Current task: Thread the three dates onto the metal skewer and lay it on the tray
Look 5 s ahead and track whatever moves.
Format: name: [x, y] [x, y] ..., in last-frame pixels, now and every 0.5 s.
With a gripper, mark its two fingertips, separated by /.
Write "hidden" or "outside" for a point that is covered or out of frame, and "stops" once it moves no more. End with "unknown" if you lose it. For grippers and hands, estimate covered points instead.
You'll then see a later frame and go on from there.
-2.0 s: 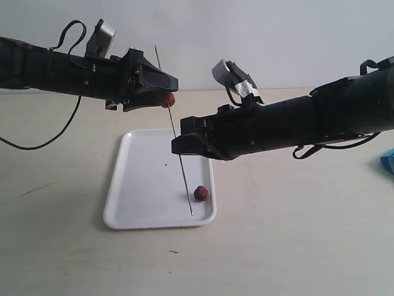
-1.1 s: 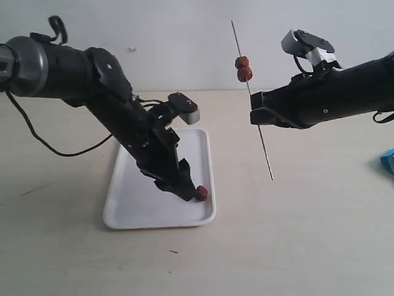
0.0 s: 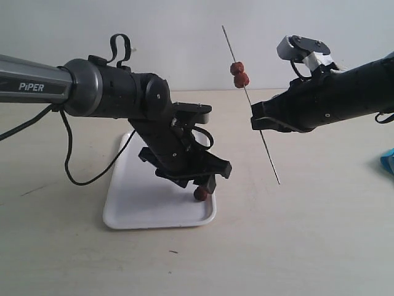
thin metal skewer: [251, 105] [251, 105] [251, 105] [250, 106] [250, 106] [249, 116] [238, 152] [193, 182] [181, 194] [182, 182] [184, 166]
red date: [241, 80] [241, 80] [241, 80] [240, 82] [240, 82] [239, 92] [226, 123] [178, 148] [168, 162] [170, 151] [173, 134]
red date: [237, 69] [237, 69] [237, 69] [236, 70] [235, 70] [234, 80] [220, 110] [171, 131] [161, 145] [164, 135] [167, 119]
dark red date: [201, 194] [201, 194] [201, 194] hidden hidden hidden [146, 94] [147, 82] [150, 69] stops
robot's left gripper: [189, 187]/[217, 193] [185, 190]/[214, 195] [188, 196]/[215, 200] [194, 196]/[210, 198] [195, 196]/[210, 197] [184, 177]/[198, 178] [155, 111]/[165, 104] [148, 80]/[153, 70] [154, 73]/[157, 62] stops
robot's right gripper: [253, 124]/[254, 124] [253, 124]/[254, 124] [253, 124]/[254, 124] [252, 124]/[253, 124] [251, 125]/[252, 125] [250, 131]/[251, 131] [239, 165]/[240, 165] [192, 206]/[193, 206] [182, 218]/[183, 218] [186, 197]/[187, 197] [184, 184]/[184, 184]

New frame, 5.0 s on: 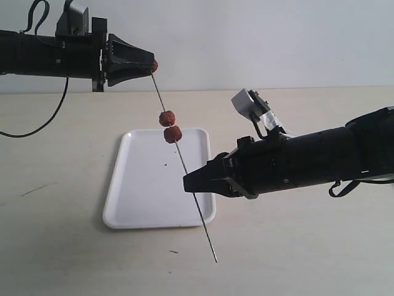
thin metal skewer: [184, 166] [181, 153] [178, 136] [175, 111] [182, 105] [188, 118] [179, 149] [170, 175] [165, 182] [159, 186] [158, 187]
red date: [173, 134] [172, 121] [170, 105] [167, 85] [174, 81] [183, 95] [176, 124] [171, 151] [168, 159] [164, 164] [163, 165]
red date: [167, 119] [166, 106] [165, 91] [163, 73] [170, 72] [180, 85] [176, 117] [172, 144] [168, 152] [163, 156] [163, 157]
dark red date: [151, 66] [156, 63] [159, 60] [160, 60] [168, 61] [178, 76] [174, 108] [172, 137] [169, 144] [165, 148] [164, 149]
robot's left gripper: [154, 71]/[157, 61] [159, 67]/[162, 57] [163, 64]/[166, 55] [163, 63]/[166, 54] [151, 67]/[155, 57] [147, 81]/[147, 81] [103, 82]/[103, 82] [54, 78]/[55, 78] [53, 76]/[53, 76] [53, 76]/[53, 76] [32, 81]/[33, 81]
robot's right gripper: [184, 184]/[184, 184] [182, 177]/[182, 177] [178, 154]/[178, 155] [174, 119]/[175, 120] [183, 119]/[184, 119] [192, 120]/[193, 120] [176, 153]/[177, 153] [169, 187]/[170, 187] [157, 190]/[158, 190] [154, 189]/[164, 193] [141, 151]/[154, 153]

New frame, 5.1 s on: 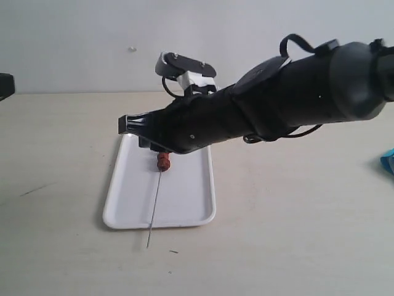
robot's left gripper: [13, 82]/[13, 82] outside outside outside outside outside outside outside outside outside outside
robot's right gripper: [138, 141]/[153, 142] [137, 109]/[145, 107] [210, 67]/[210, 66] outside outside outside outside outside stops

